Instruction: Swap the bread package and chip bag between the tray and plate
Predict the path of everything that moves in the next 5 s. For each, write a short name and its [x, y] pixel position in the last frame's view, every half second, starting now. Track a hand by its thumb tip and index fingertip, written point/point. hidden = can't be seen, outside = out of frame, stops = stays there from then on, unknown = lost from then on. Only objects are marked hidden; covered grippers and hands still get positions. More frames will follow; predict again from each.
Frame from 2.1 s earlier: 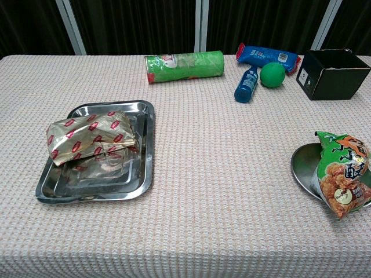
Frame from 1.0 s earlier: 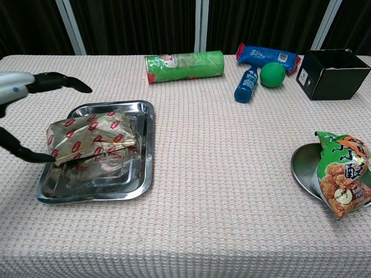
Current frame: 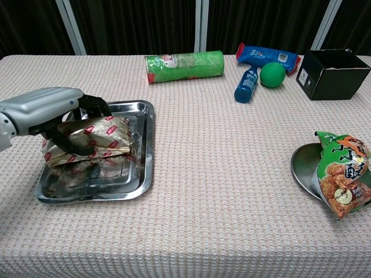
gold bread package with red logos: [87, 140] [115, 122] [178, 104] [210, 101] [211, 107] stops
green and orange chip bag: [342, 172] [342, 172] [342, 172] [342, 172] [342, 172] [342, 172] [341, 172] [334, 168] [310, 146] [223, 149] [218, 164]
left robot hand: [93, 151]/[110, 118] [121, 131]/[135, 100] [183, 113]/[196, 84] [207, 109]/[220, 77] [128, 113]/[146, 66] [42, 113]/[60, 59] outside outside outside outside outside
right robot hand: outside outside outside outside outside outside [354, 182]/[306, 133] [342, 177]/[313, 148] [318, 154]/[296, 128] [233, 151]/[202, 118] [235, 140]/[181, 79]

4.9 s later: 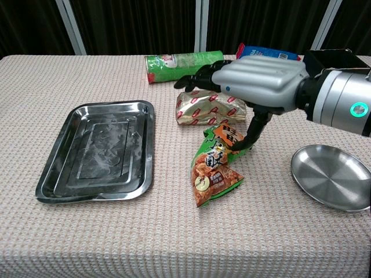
gold bread package with red logos: [211, 107] [211, 107] [211, 107] [216, 107] [251, 81] [330, 118] [331, 164] [326, 163] stops
left robot hand: outside outside outside outside outside outside outside [2, 148]/[31, 86] [93, 169]/[143, 107] [159, 176]/[220, 123] [190, 179]/[255, 138]
right robot hand: [232, 148]/[175, 87] [248, 105]/[207, 49] [226, 120]/[202, 82] [221, 117]/[204, 89] [253, 93]/[238, 61] [335, 132]/[312, 93] [342, 177]/[319, 142] outside outside outside outside

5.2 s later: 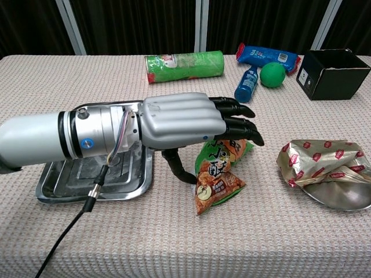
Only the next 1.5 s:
green and orange chip bag: [220, 169] [223, 167] [212, 167] [154, 100]
left robot hand: [197, 181]/[263, 144] [193, 182]/[250, 158] [190, 171]/[231, 153] [132, 108]/[166, 79]

